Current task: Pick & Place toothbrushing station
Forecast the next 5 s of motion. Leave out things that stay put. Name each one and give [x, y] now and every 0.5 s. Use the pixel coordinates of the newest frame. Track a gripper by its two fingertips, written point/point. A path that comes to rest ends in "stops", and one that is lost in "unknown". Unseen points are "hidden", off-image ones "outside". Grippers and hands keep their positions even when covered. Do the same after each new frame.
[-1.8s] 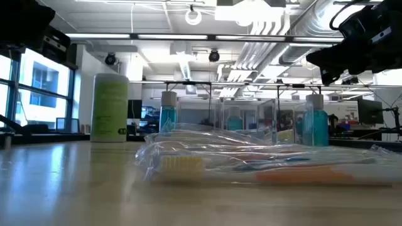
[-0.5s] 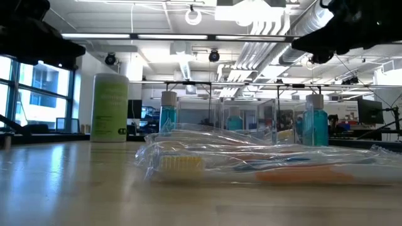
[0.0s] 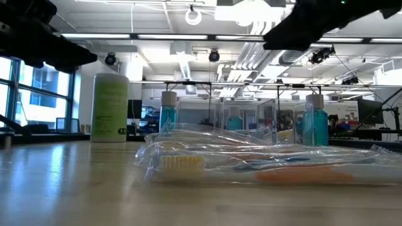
small blue mouthwash bottle: [234, 124] [234, 124] [234, 124] [234, 124] [234, 124] [234, 124] [234, 124] [235, 123] [241, 88] [248, 51] [239, 85]
robot's left gripper: [97, 57]/[90, 53] [108, 57]/[96, 45] [114, 66]/[105, 51] [115, 72]/[107, 57] stops
robot's right gripper: [262, 38]/[263, 46] [234, 76]/[242, 80] [227, 98]/[234, 101] [225, 109]/[233, 110] [225, 110]/[233, 111] [226, 110]/[232, 112] [227, 111]/[230, 111] [228, 111]/[230, 111] [227, 76]/[228, 77] [250, 23]/[249, 28] [233, 61]/[233, 64]

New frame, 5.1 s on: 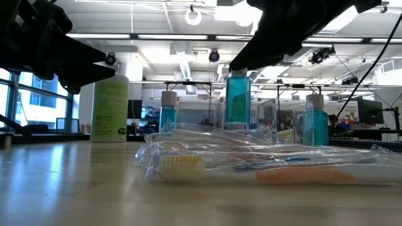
small blue mouthwash bottle: [238, 92] [234, 112] [232, 119] stops
robot's right gripper: [232, 68]/[232, 71] [222, 99]/[223, 101] [221, 96]/[223, 98] [239, 25]/[234, 37] outside/[324, 15] [384, 100]/[329, 110] [371, 105]/[328, 113] [347, 60]/[311, 70] [272, 47]/[269, 47] [265, 89]/[263, 89] [259, 130]/[255, 128]

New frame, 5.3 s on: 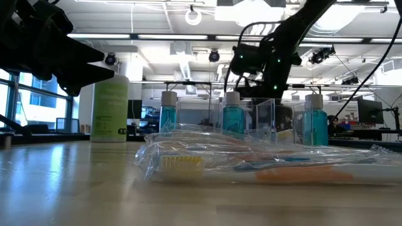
robot's left gripper: [114, 73]/[104, 58] [114, 73]/[104, 58] [114, 73]/[104, 58] [114, 74]/[104, 59] [113, 73]/[103, 57] [119, 38]/[108, 5] outside outside outside outside outside
robot's right gripper: [257, 142]/[254, 138] [260, 148]/[258, 146] [262, 141]/[262, 141] [261, 82]/[261, 82] [277, 30]/[276, 31] outside outside outside outside [236, 4]/[236, 1] [236, 3]/[235, 0]

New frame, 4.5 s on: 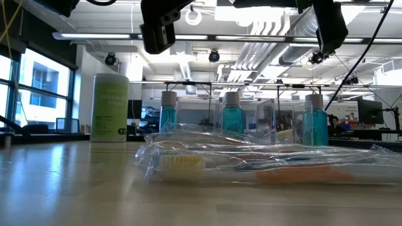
blue and white toothbrush: hidden hidden hidden hidden hidden [148, 1] [160, 1] [166, 3] [196, 7] [231, 7] [270, 13]
robot's right gripper: [236, 4]/[236, 1] [236, 3]/[235, 0] outside outside outside outside outside outside outside outside outside

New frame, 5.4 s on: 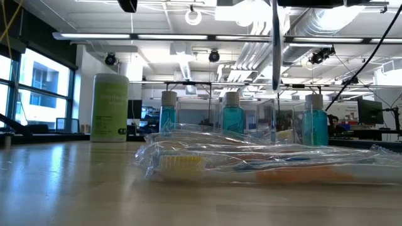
small blue mouthwash bottle: [168, 118] [168, 118] [168, 118] [168, 118] [168, 118] [168, 118] [168, 118] [168, 118] [168, 118] [164, 118] [156, 119]
clear acrylic organizer: [242, 124] [242, 124] [242, 124] [242, 124] [242, 124] [242, 124] [242, 124] [242, 124] [242, 124] [238, 124] [232, 124]
blue and white toothbrush: [276, 31] [278, 51] [277, 64] [272, 79] [270, 89] [268, 98] [267, 105] [267, 105] [267, 105] [264, 105] [259, 105]
robot's right gripper: [279, 3]/[279, 3] [279, 23]/[279, 23] [276, 36]/[276, 36] [270, 52]/[270, 52] [266, 68]/[266, 68] [264, 69]/[265, 70] [289, 14]/[278, 22] [386, 72]/[346, 75] [359, 115]/[331, 114] [362, 134]/[330, 131] [354, 123]/[324, 119]

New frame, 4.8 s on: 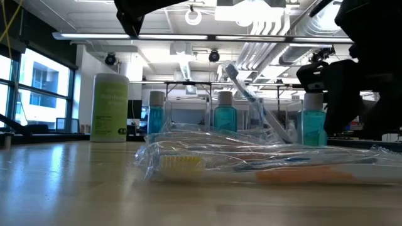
small blue mouthwash bottle: [312, 126] [326, 139] [341, 153] [344, 156] [344, 156] [344, 156] [344, 156] [344, 156] [344, 156] [353, 152] [367, 107]
robot's left gripper: outside outside outside outside outside [191, 3]/outside [190, 7]/outside [189, 8]/outside [189, 10]/outside stops
robot's right gripper: [358, 135]/[326, 132] [350, 79]/[327, 73] [381, 115]/[361, 112] [358, 93]/[352, 101] [354, 109]/[354, 113] [364, 117]/[363, 124] [364, 141]/[363, 146] [358, 140]/[359, 144] [366, 177]/[366, 173] [376, 173]/[374, 170] outside

